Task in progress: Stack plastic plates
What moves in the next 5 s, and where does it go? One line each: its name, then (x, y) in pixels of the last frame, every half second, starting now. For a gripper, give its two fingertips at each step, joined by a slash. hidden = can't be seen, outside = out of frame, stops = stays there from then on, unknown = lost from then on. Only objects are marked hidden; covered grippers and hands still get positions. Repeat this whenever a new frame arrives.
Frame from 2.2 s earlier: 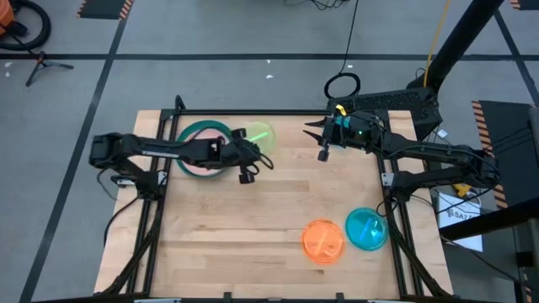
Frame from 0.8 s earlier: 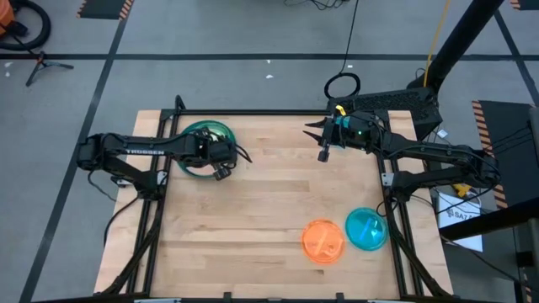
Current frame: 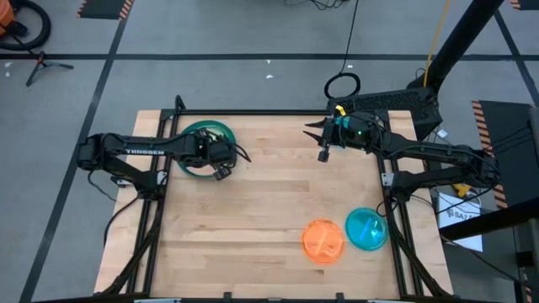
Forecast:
robot's right gripper: (303, 130)/(305, 125) (304, 131)/(305, 126) (304, 131)/(305, 126) (304, 131)/(305, 126) (304, 132)/(305, 127) (304, 132)/(305, 127) (305, 135)/(307, 130) (306, 126)/(309, 122) (312, 136)/(316, 134) (324, 137)/(330, 135) (322, 138)/(327, 136)

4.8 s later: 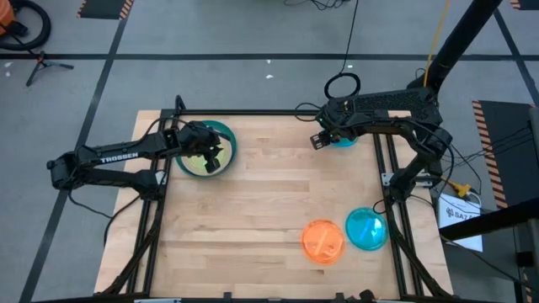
translucent blue plate: (341, 132) (341, 132) (340, 130) (331, 125) (296, 120) (251, 132) (228, 142) (221, 151) (217, 153) (214, 154) (210, 154)
robot's left gripper: (221, 144)/(223, 149) (221, 144)/(223, 149) (223, 141)/(225, 147) (228, 130)/(230, 135) (222, 118)/(225, 124) (212, 115)/(215, 120) stops
robot's right gripper: (323, 138)/(328, 136) (323, 138)/(328, 135) (325, 136)/(325, 136) (315, 134)/(315, 134) (289, 132)/(289, 132) (249, 144)/(249, 144) (233, 162)/(233, 162) (231, 166)/(230, 166) (226, 164)/(225, 162) (223, 165)/(222, 160) (219, 156)/(219, 151)

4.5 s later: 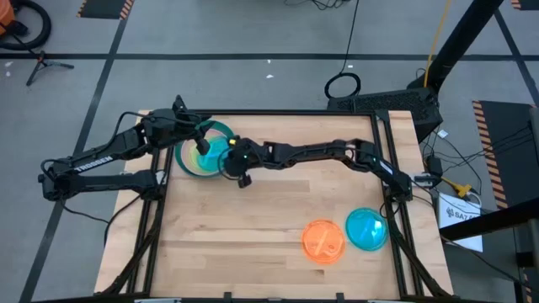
translucent orange plate: (323, 241) (323, 241) (323, 241) (323, 241) (323, 241) (323, 241) (322, 241) (322, 242) (319, 239) (305, 221) (290, 203)
robot's left gripper: (212, 116)/(215, 121) (212, 116)/(215, 122) (210, 124)/(213, 129) (220, 139)/(223, 144) (228, 154)/(230, 159) (229, 164)/(231, 169) (228, 167)/(230, 173) (228, 166)/(230, 172) (228, 163)/(230, 169) stops
robot's right gripper: (223, 165)/(222, 160) (219, 156)/(219, 151) (249, 159)/(248, 155) (293, 183)/(292, 181) (312, 196)/(312, 194) (318, 216)/(317, 210) (324, 225)/(324, 216) (323, 225)/(323, 216) (317, 223)/(317, 217) (314, 216)/(315, 216) (303, 193)/(303, 193)

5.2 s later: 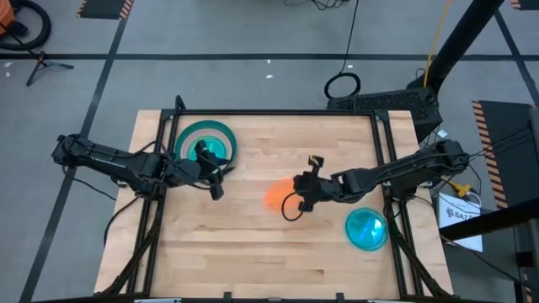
translucent orange plate: (285, 196) (278, 183) (272, 169) (269, 161) (270, 159) (272, 156) (271, 157) (271, 159) (270, 161) (255, 158) (230, 152)
robot's left gripper: (233, 161)/(235, 167) (235, 169)/(237, 175) (234, 160)/(236, 166) (243, 162)/(245, 167) (241, 163)/(241, 164) (239, 155)/(243, 161) (246, 162)/(248, 170) (251, 163)/(254, 171) (252, 161)/(254, 165) (251, 160)/(251, 160) (225, 141)/(225, 141)
robot's right gripper: (293, 178)/(293, 178) (283, 160)/(283, 160) (283, 150)/(283, 150) (284, 149)/(284, 149) (285, 148)/(285, 148) (288, 145)/(288, 145) (286, 147)/(286, 147) (285, 149)/(285, 149) (284, 148)/(284, 148) (281, 150)/(285, 144) (285, 142)/(291, 135)

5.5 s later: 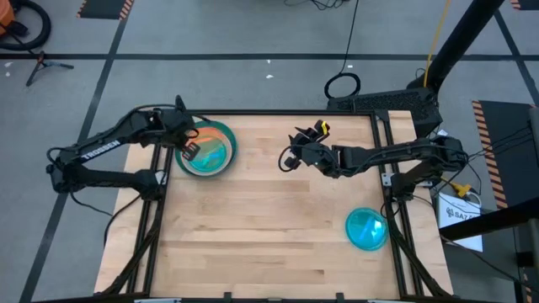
translucent orange plate: (205, 146) (205, 151) (211, 151) (213, 151) (215, 150) (215, 149) (213, 149) (214, 149) (213, 151) (210, 154) (209, 154)
robot's left gripper: (185, 139)/(185, 139) (186, 144)/(186, 144) (185, 142)/(189, 145) (198, 138)/(202, 141) (219, 140)/(222, 144) (223, 151)/(226, 155) (209, 151)/(212, 156) (208, 153)/(211, 157) (204, 157)/(206, 162) (191, 160)/(193, 165) (195, 160)/(197, 165)

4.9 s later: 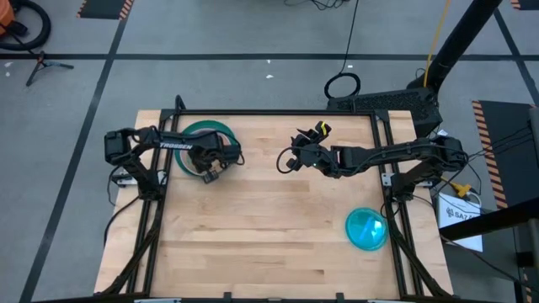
translucent blue plate: (366, 229) (366, 229) (366, 229) (366, 229) (366, 229) (366, 229) (366, 229) (364, 219) (338, 199) (287, 170) (247, 147)
robot's left gripper: (195, 159)/(197, 163) (192, 154)/(194, 159) (223, 156)/(225, 162) (232, 158)/(233, 165) (228, 154)/(230, 160) (227, 154)/(228, 160) (226, 154)/(227, 160) (226, 154)/(227, 160) (226, 154)/(228, 160) (226, 154)/(227, 160) (212, 143)/(215, 150)
robot's right gripper: (292, 136)/(298, 130) (293, 138)/(299, 131) (291, 171)/(293, 163) (312, 205)/(315, 199) (319, 227)/(324, 224) (345, 222)/(350, 219) (346, 225)/(350, 222) (344, 225)/(346, 224) (335, 213)/(336, 212) (295, 187)/(295, 187) (260, 164)/(260, 164)

